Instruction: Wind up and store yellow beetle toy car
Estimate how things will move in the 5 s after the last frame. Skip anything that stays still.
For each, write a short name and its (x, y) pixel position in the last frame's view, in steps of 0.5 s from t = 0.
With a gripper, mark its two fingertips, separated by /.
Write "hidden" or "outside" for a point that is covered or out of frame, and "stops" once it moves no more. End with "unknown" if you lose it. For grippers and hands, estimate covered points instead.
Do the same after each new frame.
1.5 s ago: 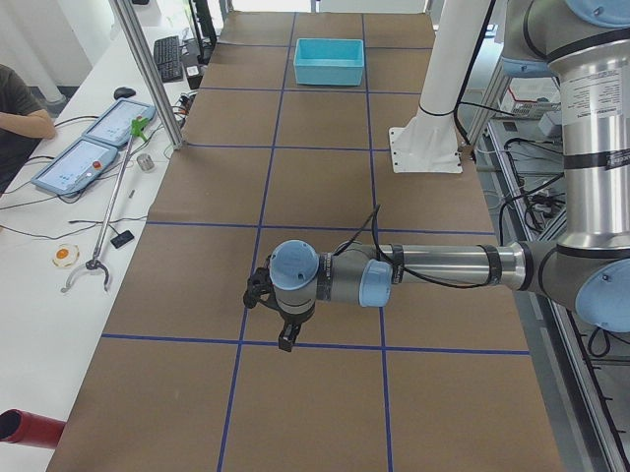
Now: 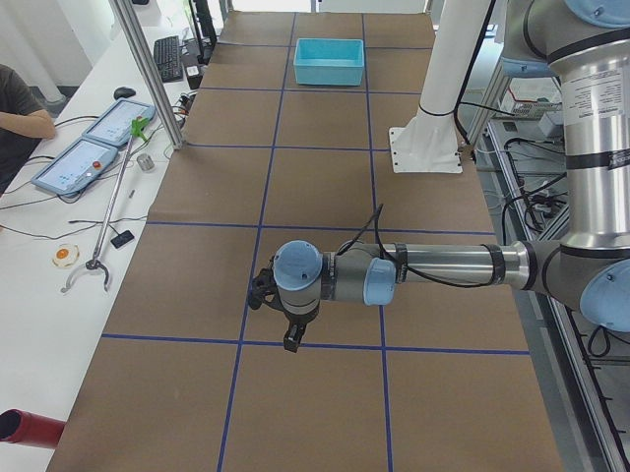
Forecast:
robot's left gripper: (293, 341)/(306, 307) (274, 318)/(290, 286) (260, 278)/(285, 256) (258, 247)/(288, 239) (264, 243)/(294, 239) (274, 255)/(304, 255) (280, 258)/(309, 260) (277, 261)/(305, 264) (273, 265)/(301, 268) (276, 270)/(303, 272) (280, 273)/(307, 275)

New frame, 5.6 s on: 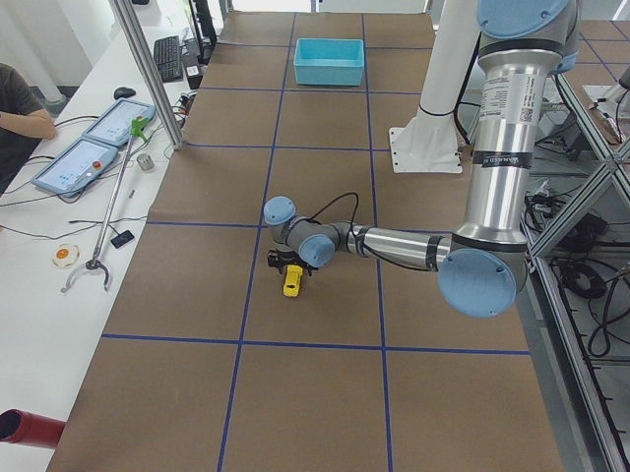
yellow beetle toy car: (292, 280) (293, 280) (293, 280) (294, 276) (295, 262) (299, 255) (302, 248) (305, 244) (306, 247) (307, 250) hidden
robot's left gripper: (282, 273)/(309, 275) (283, 273)/(308, 275) (286, 273)/(306, 275) (289, 272)/(304, 274) (291, 256)/(305, 259) (290, 241)/(305, 243) (295, 233)/(309, 234) (299, 237)/(313, 238) (302, 241)/(315, 241) stops

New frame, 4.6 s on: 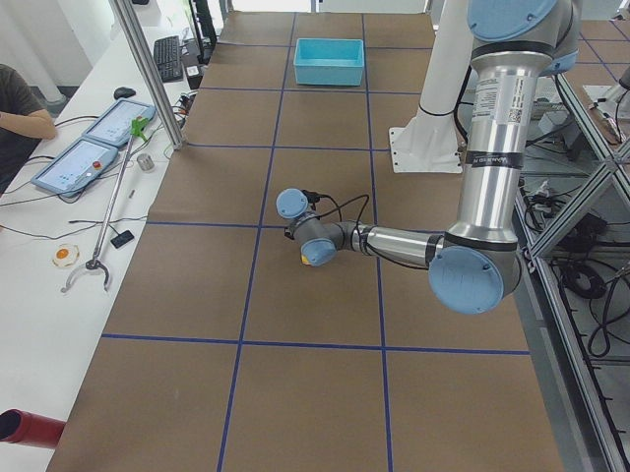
robot's left gripper: (304, 242)/(318, 242) (305, 244)/(319, 244) (304, 246)/(318, 246) (303, 246)/(317, 247) (302, 252)/(317, 253) (301, 258)/(315, 258) (299, 262)/(313, 262) (298, 265)/(313, 266) (298, 270)/(312, 271) (297, 274)/(312, 275) (296, 278)/(311, 279)

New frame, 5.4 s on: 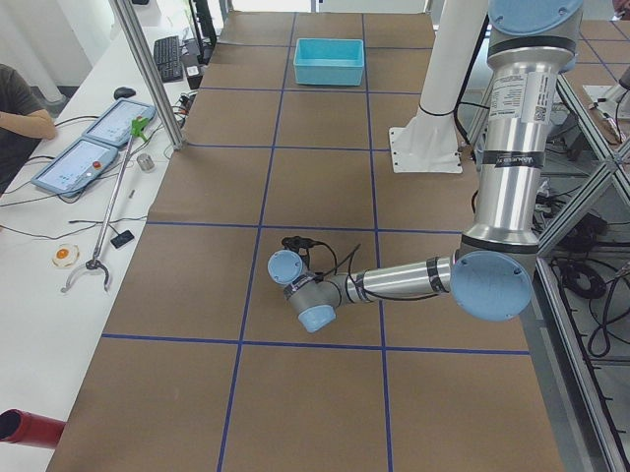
yellow beetle toy car: hidden hidden hidden hidden hidden hidden (325, 151) (337, 95) stops
robot's left gripper: (296, 280)/(310, 281) (295, 285)/(310, 286) (294, 289)/(309, 289) (294, 290)/(309, 291) (292, 293)/(308, 293) (283, 293)/(312, 294) (282, 294)/(310, 294) (272, 293)/(301, 292) (262, 292)/(291, 284) (253, 299)/(281, 285) (245, 322)/(270, 298)

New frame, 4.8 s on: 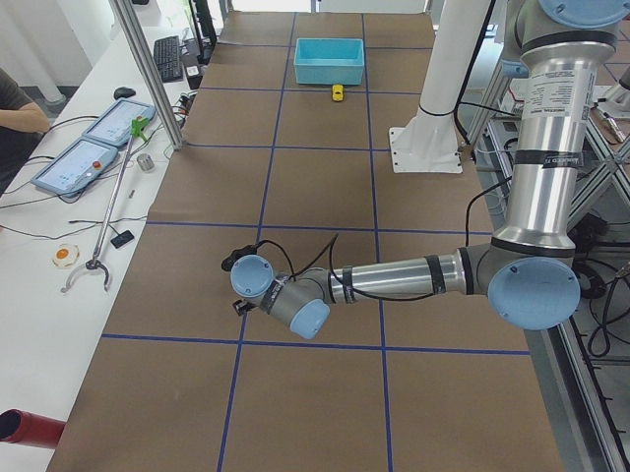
robot's left gripper: (246, 314)/(272, 293) (254, 337)/(275, 308) (273, 342)/(290, 310) (276, 341)/(293, 309) (279, 342)/(296, 309) stops
robot's right gripper: (318, 7)/outside (309, 19)/(304, 11) (300, 25)/(291, 17) (305, 33)/(292, 26) (312, 56)/(297, 51) (327, 66)/(310, 65) (343, 71)/(324, 73) (351, 79)/(332, 81) (345, 83)/(326, 84) (340, 91)/(322, 93) (342, 93)/(324, 95)

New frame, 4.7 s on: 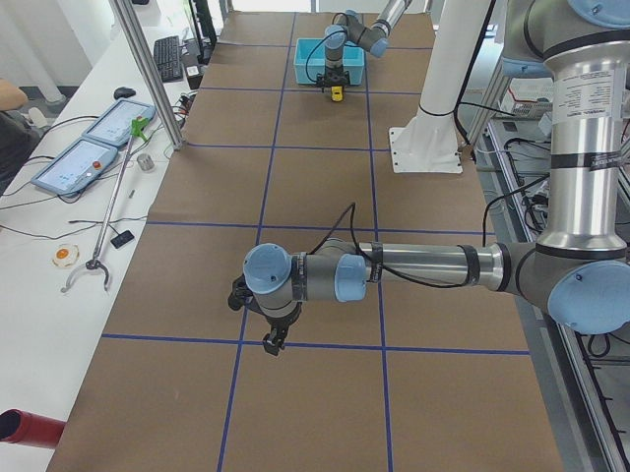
yellow beetle toy car: (338, 92) (333, 90) (329, 87) (323, 78) (316, 58) (318, 44) (318, 50) (319, 57) (319, 59) stops
robot's right gripper: (340, 93)/(322, 94) (341, 93)/(324, 94) (335, 92)/(326, 93) (326, 81)/(317, 81) (317, 57)/(307, 57) (322, 44)/(313, 45) (326, 43)/(317, 44) (325, 47)/(312, 48) (325, 43)/(307, 44) (314, 14)/(297, 9) outside

